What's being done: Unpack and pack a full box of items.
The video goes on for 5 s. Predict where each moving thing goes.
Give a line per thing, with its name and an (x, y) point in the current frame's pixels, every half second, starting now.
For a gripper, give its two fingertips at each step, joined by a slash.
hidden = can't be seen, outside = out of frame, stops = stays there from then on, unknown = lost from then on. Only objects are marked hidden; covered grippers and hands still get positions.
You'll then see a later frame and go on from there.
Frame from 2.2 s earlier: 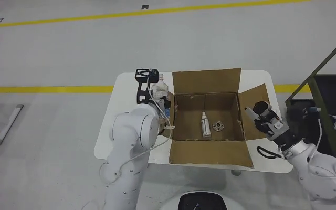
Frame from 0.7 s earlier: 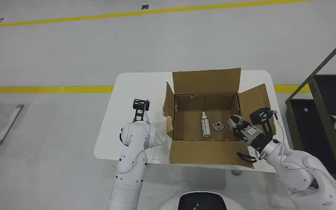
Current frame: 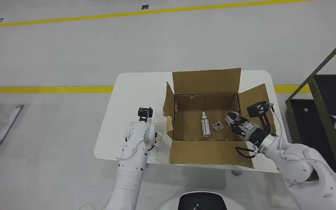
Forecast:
white spray bottle: (205, 125) (205, 125) (205, 125) (205, 125) (205, 125) (205, 125) (205, 125) (205, 125) (209, 119) (244, 97) (286, 119)
robot's right gripper: (224, 116)/(224, 116) (213, 117)/(214, 117) (208, 115)/(208, 114) (209, 109)/(209, 109) (205, 115)/(205, 115) (204, 119)/(204, 119) (198, 120)/(211, 119) (198, 124)/(209, 123) (195, 117)/(202, 117) (236, 94)/(244, 96) (296, 115)/(305, 120)

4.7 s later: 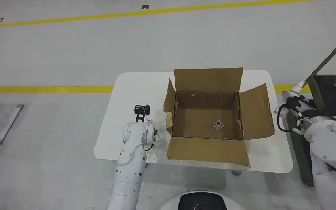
white spray bottle: (289, 98) (284, 133) (262, 143) (262, 143) (262, 143) hidden hidden hidden hidden hidden hidden
robot's right gripper: (284, 92)/(291, 97) (278, 128)/(287, 131) (259, 137)/(268, 137) (254, 137)/(279, 138) (281, 102)/(313, 114) (227, 102)/(231, 101) (214, 116)/(214, 116) (213, 122)/(226, 118) (211, 124)/(224, 121) (212, 124)/(221, 122) (206, 118)/(210, 117)

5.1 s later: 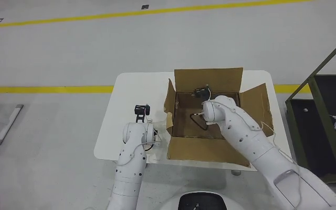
round metal flange: hidden (239, 96) (250, 111) (261, 126) (272, 141) stops
robot's left gripper: (132, 130)/(159, 133) (132, 130)/(159, 133) (132, 130)/(159, 133) (132, 130)/(159, 133) (132, 130)/(159, 133) (132, 130)/(159, 133) (132, 130)/(159, 133) (132, 130)/(159, 133) (132, 131)/(159, 133) (132, 136)/(159, 138) (137, 137)/(156, 139)
robot's right gripper: (203, 115)/(207, 114) (239, 93)/(242, 94) (297, 117)/(300, 120) (279, 133)/(283, 135) (271, 136)/(277, 139) (269, 130)/(282, 138) (289, 104)/(289, 104) (295, 94)/(295, 94) (303, 84)/(304, 84) (295, 84)/(295, 84) (287, 87)/(288, 87)

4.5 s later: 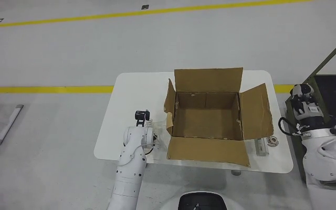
cardboard box: (209, 114) (209, 115) (209, 115) (206, 115) (197, 115) (191, 115) stops
clear plastic water bottle: (149, 135) (146, 132) (143, 130) (141, 123) (145, 102) (158, 91) (173, 93) (181, 100) (180, 111) (172, 118) (171, 120)
robot's left gripper: (132, 136)/(159, 138) (137, 137)/(156, 139) (138, 137)/(151, 137) (132, 126)/(145, 125) (128, 103)/(144, 101) (153, 90)/(170, 90) (166, 95)/(182, 96) (177, 101)/(192, 104) (169, 118)/(183, 117) (166, 123)/(179, 123) (160, 123)/(185, 122)
robot's right gripper: (295, 84)/(295, 84) (287, 87)/(288, 87) (270, 92)/(286, 101) (252, 99)/(263, 104) (244, 103)/(244, 103) stops

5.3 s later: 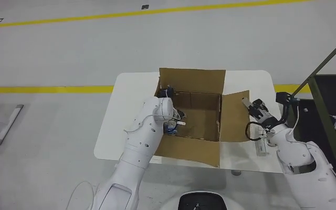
cardboard box: (192, 116) (192, 116) (192, 116) (192, 116) (192, 116) (192, 116) (192, 116) (192, 116) (193, 115) (199, 114) (201, 114)
clear plastic water bottle: (171, 122) (171, 122) (172, 122) (172, 122) (172, 122) (172, 122) (172, 122) (172, 122) (173, 122) (180, 123) (195, 124)
white spray bottle: (261, 143) (261, 143) (261, 143) (261, 143) (260, 143) (257, 143) (259, 129) (264, 110) (267, 108) (271, 106) (267, 103)
robot's left gripper: (161, 117)/(188, 116) (160, 106)/(190, 108) (162, 105)/(192, 109) (162, 105)/(192, 109) (162, 105)/(192, 109) (162, 105)/(192, 109) (154, 94)/(187, 100) (131, 99)/(164, 107) (141, 108)/(162, 111) (158, 112)/(158, 111) (153, 117)/(164, 114)
robot's right gripper: (241, 98)/(254, 103) (263, 113)/(297, 112) (255, 127)/(288, 122) (245, 135)/(276, 131) (246, 139)/(266, 135) (247, 141)/(265, 138) (252, 122)/(257, 123) (259, 104)/(260, 106) (263, 103)/(263, 104) (270, 99)/(270, 100) (265, 97)/(264, 98)

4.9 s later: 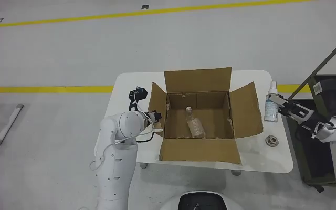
white spray bottle: (272, 103) (249, 104) (238, 106) (235, 107) (222, 113) (211, 113) (192, 117) (182, 122) (175, 125) stops
robot's left gripper: (157, 116)/(161, 115) (141, 119)/(169, 114) (127, 125)/(156, 119) (127, 120)/(157, 117) (129, 115)/(159, 112) (130, 112)/(161, 109) stops
robot's right gripper: (268, 97)/(268, 98) (241, 98)/(241, 99) (232, 101)/(233, 103) (230, 102)/(231, 103) (213, 110)/(215, 111) (209, 109)/(211, 110) (184, 116)/(189, 116) (175, 114)/(192, 115) (194, 108)/(213, 110) (198, 120)/(198, 120) (192, 111)/(192, 111)

